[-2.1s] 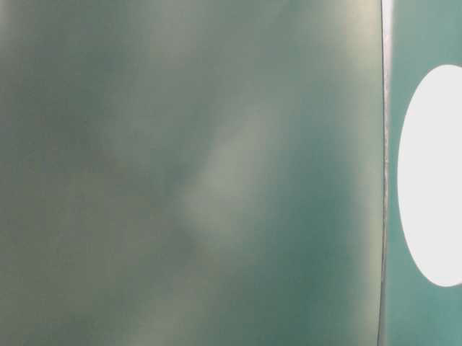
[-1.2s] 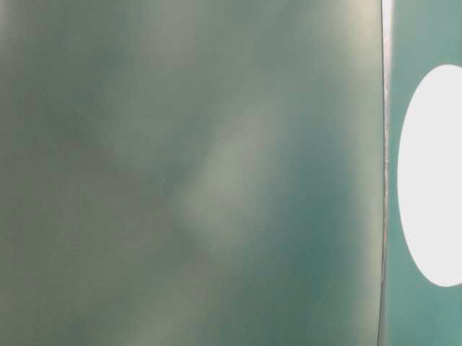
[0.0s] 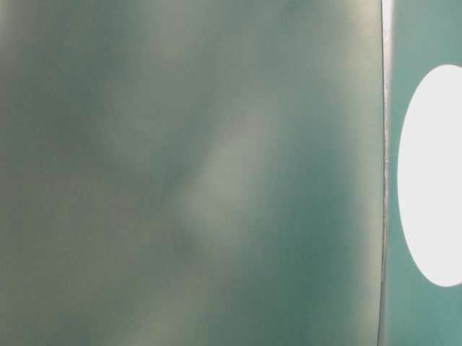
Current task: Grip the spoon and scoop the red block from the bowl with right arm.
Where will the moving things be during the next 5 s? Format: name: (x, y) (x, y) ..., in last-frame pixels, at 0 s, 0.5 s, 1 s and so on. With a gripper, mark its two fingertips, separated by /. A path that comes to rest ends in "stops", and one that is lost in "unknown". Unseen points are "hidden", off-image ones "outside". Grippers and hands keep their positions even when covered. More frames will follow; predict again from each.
red plastic spoon: hidden hidden (337, 27) (343, 36) (378, 67) (400, 93) (409, 102) (418, 111) (415, 150) (410, 181) (409, 189)
black robot gripper: outside outside outside (327, 9)/(326, 20) (349, 40)/(347, 50) (379, 75)/(376, 84) (399, 91)/(397, 98) (420, 106)/(417, 112) (410, 143)/(407, 148) (397, 172)/(395, 177) (392, 179)/(390, 183)

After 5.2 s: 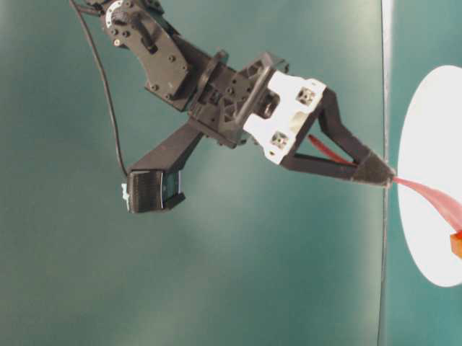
red plastic spoon: (410, 187) (401, 189) (371, 190) (381, 150) (390, 107) (420, 118) (395, 133) (366, 139) (323, 134) (275, 122) (257, 121)
small orange-red block: (458, 244) (441, 251) (402, 258) (400, 218) (400, 175) (428, 188) (396, 203) (361, 210) (321, 192) (278, 173) (262, 172)
black robot gripper: (393, 178)/(391, 181) (378, 175)/(376, 177) (352, 173)/(351, 175) (367, 129)/(363, 132) (381, 82)/(374, 86) (411, 95)/(402, 99) (388, 109)/(380, 113) (360, 117)/(353, 120) (315, 110)/(308, 113) (265, 97)/(258, 101) (246, 96)/(239, 100)

